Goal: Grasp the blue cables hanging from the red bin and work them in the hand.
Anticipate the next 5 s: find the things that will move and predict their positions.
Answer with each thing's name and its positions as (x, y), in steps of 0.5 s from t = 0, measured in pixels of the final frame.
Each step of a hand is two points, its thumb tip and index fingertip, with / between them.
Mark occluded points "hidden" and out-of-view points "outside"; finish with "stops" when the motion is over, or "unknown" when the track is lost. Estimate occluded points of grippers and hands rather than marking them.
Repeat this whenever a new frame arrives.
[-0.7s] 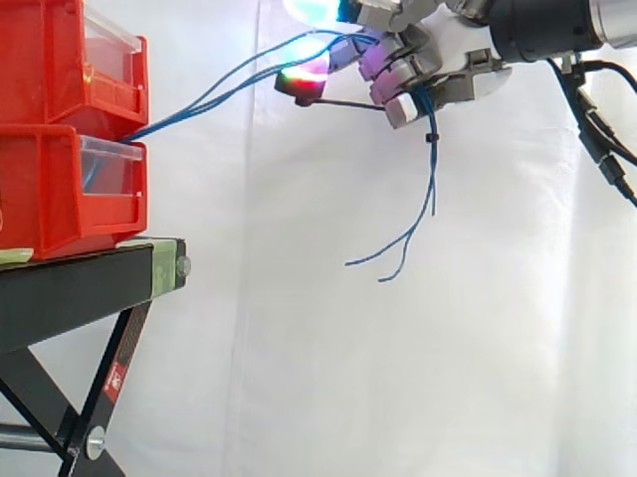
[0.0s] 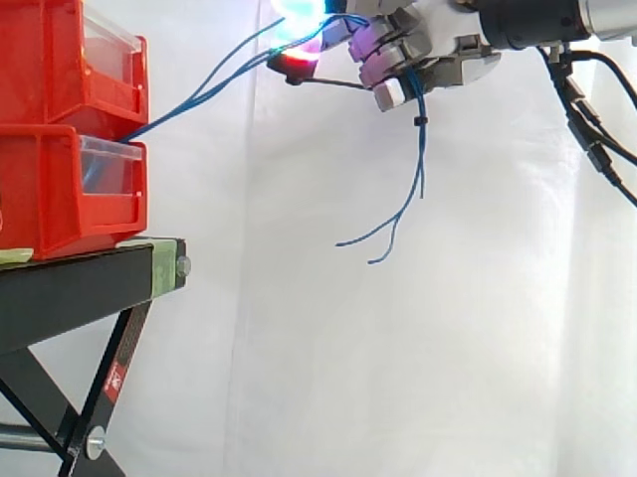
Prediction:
blue cable bundle: (323, 32) (323, 32) (323, 32) (325, 35) (331, 54) (342, 105) (348, 117) (348, 117) (335, 104) (302, 72) (269, 39)
robot hand: (297, 8)/(298, 33) (295, 10)/(298, 33) (294, 17)/(295, 37) (295, 28)/(292, 47) (302, 50)/(298, 70) (324, 101)/(323, 122) (331, 113)/(330, 135) (331, 113)/(330, 135) (331, 113)/(330, 135) outside outside

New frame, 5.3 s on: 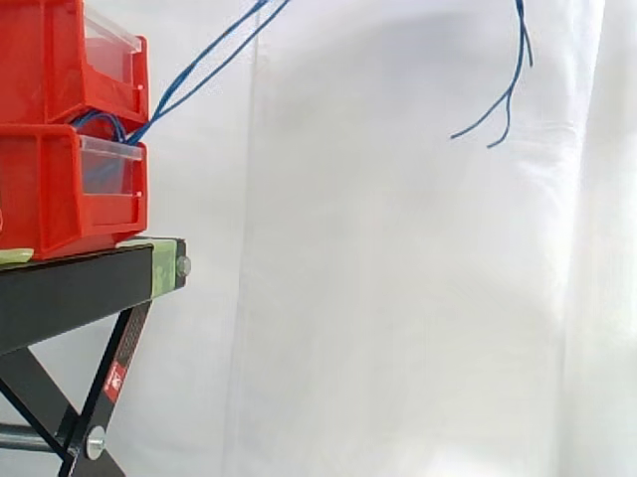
blue cable bundle: (249, 20) (208, 20) (224, 19) (278, 18) (303, 30) stops

